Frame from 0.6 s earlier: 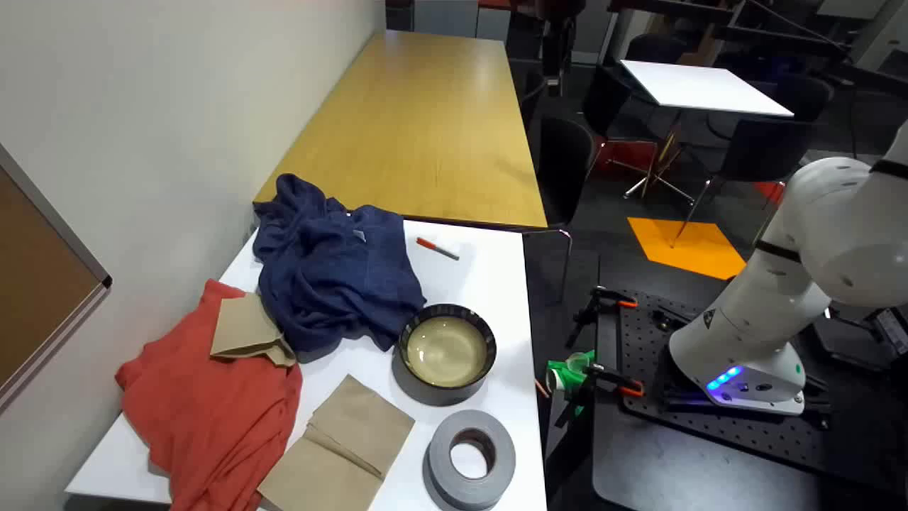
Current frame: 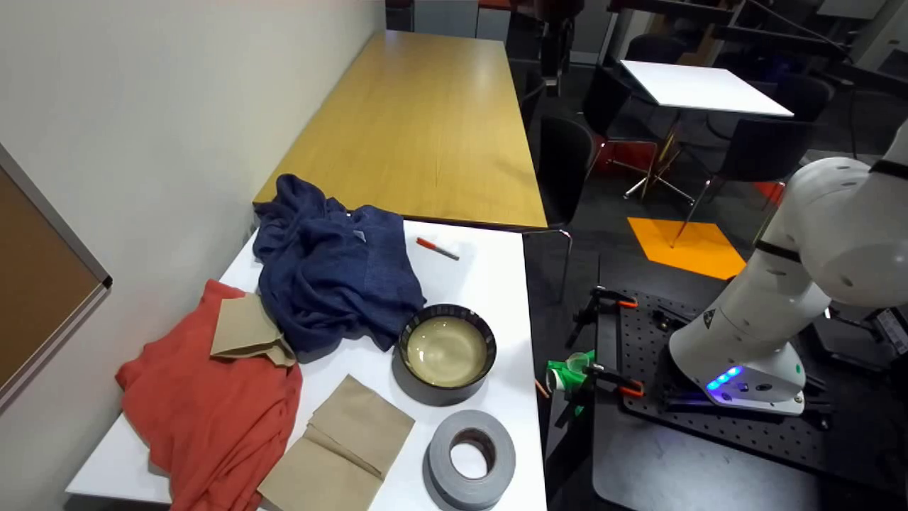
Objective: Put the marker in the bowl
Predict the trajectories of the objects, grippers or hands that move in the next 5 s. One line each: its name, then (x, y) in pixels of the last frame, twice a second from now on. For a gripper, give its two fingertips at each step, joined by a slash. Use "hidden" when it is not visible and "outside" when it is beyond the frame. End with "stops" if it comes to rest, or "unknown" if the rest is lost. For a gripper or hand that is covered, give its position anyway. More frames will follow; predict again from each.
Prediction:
gripper: (560, 73)/(551, 96) (529, 91)/(518, 111) (498, 130)/(484, 150) (478, 167)/(462, 186) (468, 197)/(451, 215) (460, 210)/(444, 228) (456, 217)/(439, 234) (451, 223)/(435, 240) (450, 231)/(434, 248) (449, 239)/(435, 254) (442, 245)/(438, 250)

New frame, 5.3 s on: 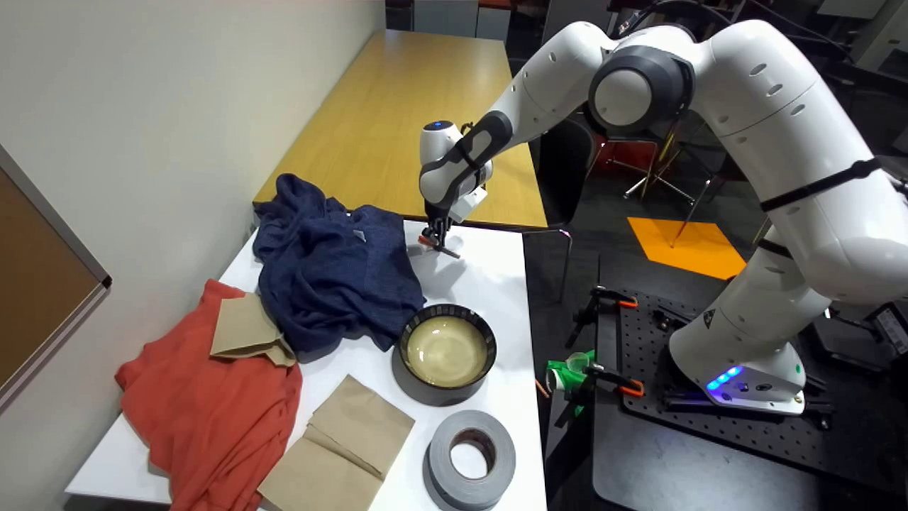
orange and grey marker: (438, 247) (439, 232) (445, 223) (461, 232) (462, 242) (460, 263) (455, 299) (453, 316) (453, 326) (452, 327) (450, 334)
gripper: (441, 246)/(439, 248) (440, 231)/(437, 234) (445, 222)/(443, 225) (462, 231)/(462, 234) (467, 229)/(466, 233) (460, 264)/(461, 268) (454, 297)/(456, 302) (449, 316)/(451, 321) (450, 325)/(452, 329) stops

